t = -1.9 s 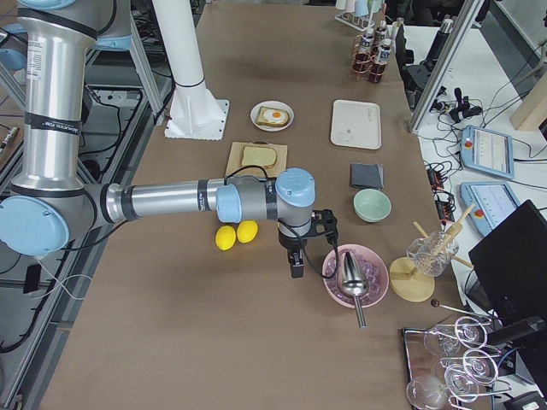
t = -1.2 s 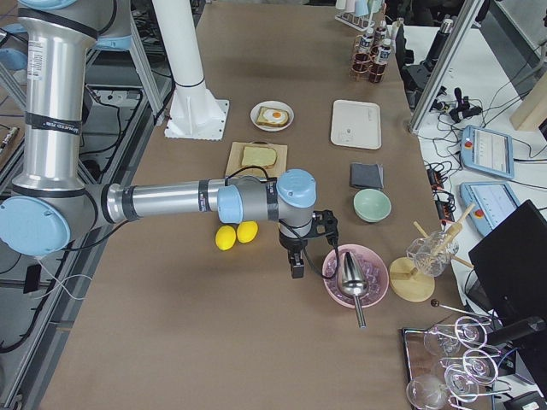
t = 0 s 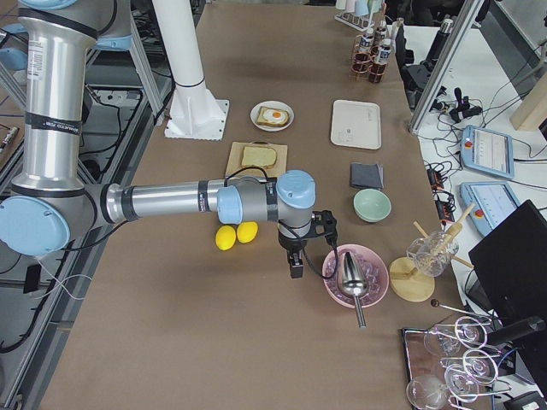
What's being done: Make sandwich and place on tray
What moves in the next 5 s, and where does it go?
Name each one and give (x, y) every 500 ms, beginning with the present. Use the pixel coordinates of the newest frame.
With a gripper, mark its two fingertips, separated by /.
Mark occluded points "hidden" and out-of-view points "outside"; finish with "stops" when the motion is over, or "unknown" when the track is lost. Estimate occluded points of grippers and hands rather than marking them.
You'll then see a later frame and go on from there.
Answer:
robot's right gripper: (288, 246)/(293, 274) (288, 247)/(293, 274) (288, 246)/(293, 274) (287, 245)/(292, 273) (287, 245)/(292, 273) (288, 240)/(293, 268) (290, 223)/(293, 250) (287, 188)/(288, 212) (280, 159)/(278, 181) (270, 145)/(266, 164) (264, 147)/(261, 163)

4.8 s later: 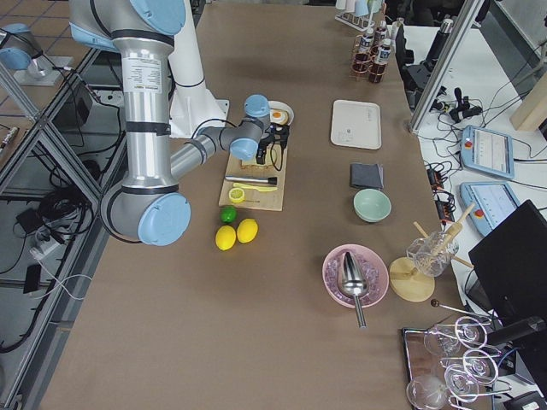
plain bread slice: (259, 156) (259, 156) (259, 156) (259, 156) (259, 156) (264, 146) (269, 132) (273, 120) (273, 108) stops
robot's right gripper: (265, 145)/(262, 162) (263, 151)/(260, 166) (261, 155)/(259, 169) (261, 157)/(258, 170) (260, 161)/(259, 166) (262, 156)/(261, 159) (269, 138)/(269, 140) (271, 118)/(270, 119) (268, 107)/(268, 108) stops

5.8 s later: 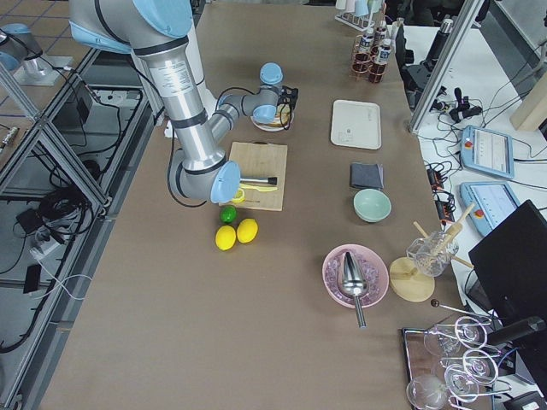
robot's left gripper: outside outside outside (300, 22)/(302, 27) (293, 53)/(295, 59) (284, 77)/(285, 84) (283, 91)/(283, 97) (281, 98)/(281, 101) (279, 99)/(278, 102) stops
robot's right gripper: (275, 111)/(274, 115) (280, 104)/(277, 121) (290, 104)/(285, 123) (296, 120)/(292, 140) (295, 154)/(293, 176) (288, 185)/(287, 209) (283, 192)/(282, 217) (281, 190)/(280, 215) stops

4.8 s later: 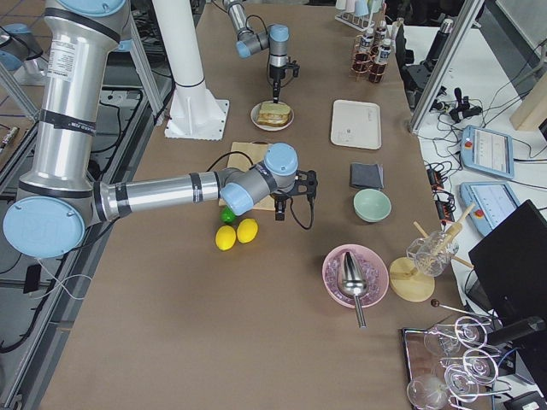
plain bread slice: (274, 110) (274, 109) (274, 107) (294, 105) (316, 104) (338, 103) (348, 106) (357, 110) (359, 111) stops
round white plate: (272, 116) (272, 115) (272, 113) (291, 111) (313, 109) (334, 108) (345, 111) (354, 115) (356, 116) stops
bread slice with fried egg: (273, 117) (273, 115) (273, 114) (292, 112) (314, 111) (336, 109) (346, 113) (355, 116) (357, 118) stops
robot's left gripper: (276, 101)/(275, 102) (274, 101)/(274, 101) (273, 98)/(273, 98) (284, 95)/(284, 95) (311, 92)/(311, 92) (338, 93)/(338, 93) (351, 96)/(351, 96) (354, 98)/(354, 99) (355, 100)/(355, 100) stops

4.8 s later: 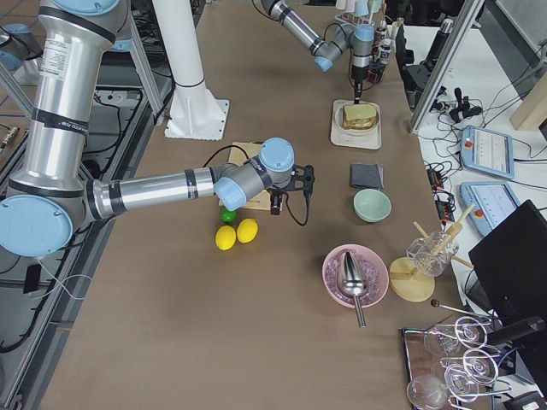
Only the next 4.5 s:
robot's left gripper: (356, 102)/(356, 103) (356, 99)/(356, 104) (350, 85)/(351, 92) (324, 53)/(323, 60) (308, 19)/(305, 27) outside/(301, 2) outside outside stops
robot's right gripper: (278, 182)/(276, 207) (278, 181)/(276, 206) (279, 180)/(277, 206) (278, 183)/(277, 209) (275, 201)/(275, 227) (273, 227)/(275, 254) (274, 244)/(277, 272) (278, 247)/(282, 276) stops

